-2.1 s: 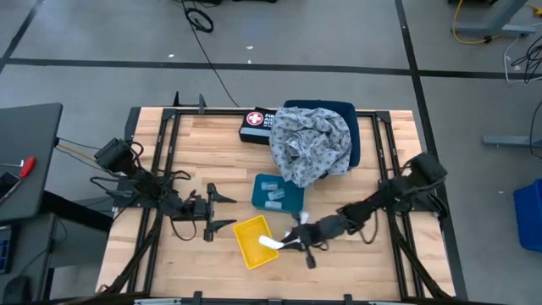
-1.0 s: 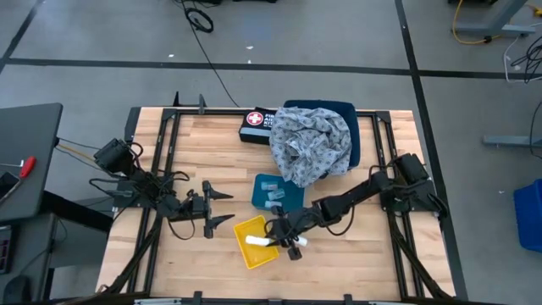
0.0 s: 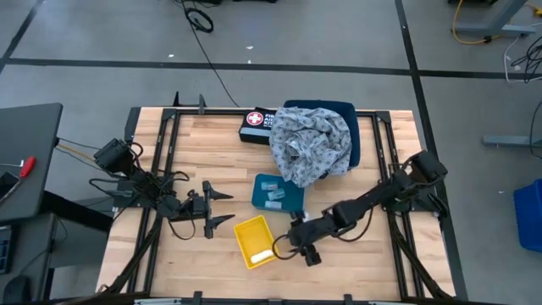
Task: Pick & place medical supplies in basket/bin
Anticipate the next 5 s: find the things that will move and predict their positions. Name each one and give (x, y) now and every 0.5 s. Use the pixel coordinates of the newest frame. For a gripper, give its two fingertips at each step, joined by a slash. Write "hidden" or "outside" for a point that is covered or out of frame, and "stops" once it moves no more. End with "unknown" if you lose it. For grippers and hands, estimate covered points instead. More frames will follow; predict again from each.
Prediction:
white gauze roll: (296, 239) (296, 239) (296, 239) (296, 241) (290, 247) (278, 255) (261, 247) stops
robot's right gripper: (289, 250)/(285, 238) (296, 245)/(295, 232) (297, 244)/(296, 232) (297, 241)/(297, 239) (291, 249)/(290, 247) (277, 264)/(277, 262) (262, 250)/(261, 248) (255, 248)/(254, 247) (257, 252)/(254, 241) (266, 248)/(263, 234) (304, 235)/(301, 222)

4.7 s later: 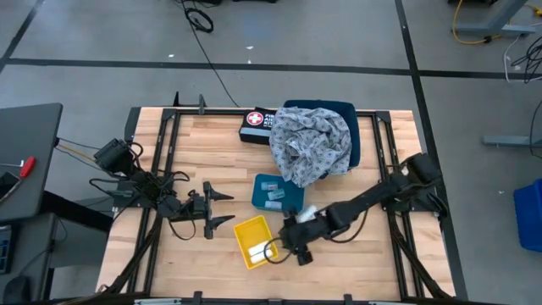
white gauze roll: (307, 213) (307, 213) hidden hidden hidden (286, 269) (285, 256) (276, 247) (263, 244) (257, 242) (255, 238)
robot's right gripper: (280, 247)/(276, 233) (308, 230)/(306, 218) (312, 220)/(310, 208) (313, 218)/(311, 207) (314, 230)/(313, 228) (299, 255)/(299, 253) (288, 265)/(287, 263) (266, 257)/(265, 255) (257, 250)/(257, 248) (260, 248)/(259, 243) (258, 254)/(255, 239)

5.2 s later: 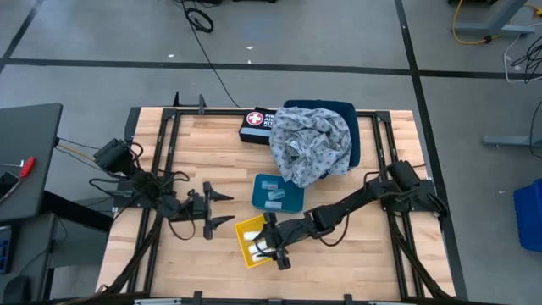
robot's left gripper: (234, 199)/(235, 216) (225, 208)/(222, 226) (200, 204)/(193, 223) (191, 218)/(178, 233) (194, 218)/(184, 235) (204, 211)/(194, 228) (214, 198)/(204, 215) (214, 189)/(204, 205) (214, 187)/(205, 204) (215, 184)/(207, 200) (213, 175)/(206, 191)
robot's right gripper: (257, 256)/(254, 241) (265, 260)/(258, 244) (289, 246)/(283, 229) (300, 239)/(295, 222) (315, 240)/(308, 223) (332, 231)/(326, 214) (348, 225)/(340, 209) (363, 228)/(352, 214) (348, 208)/(342, 193) (344, 193)/(340, 178) (343, 190)/(340, 176)

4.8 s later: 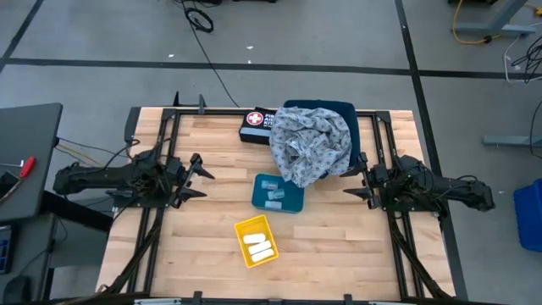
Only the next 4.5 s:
robot's left gripper: (215, 178)/(207, 194) (206, 177)/(196, 194) (210, 158)/(206, 174) (209, 154)/(208, 170) stops

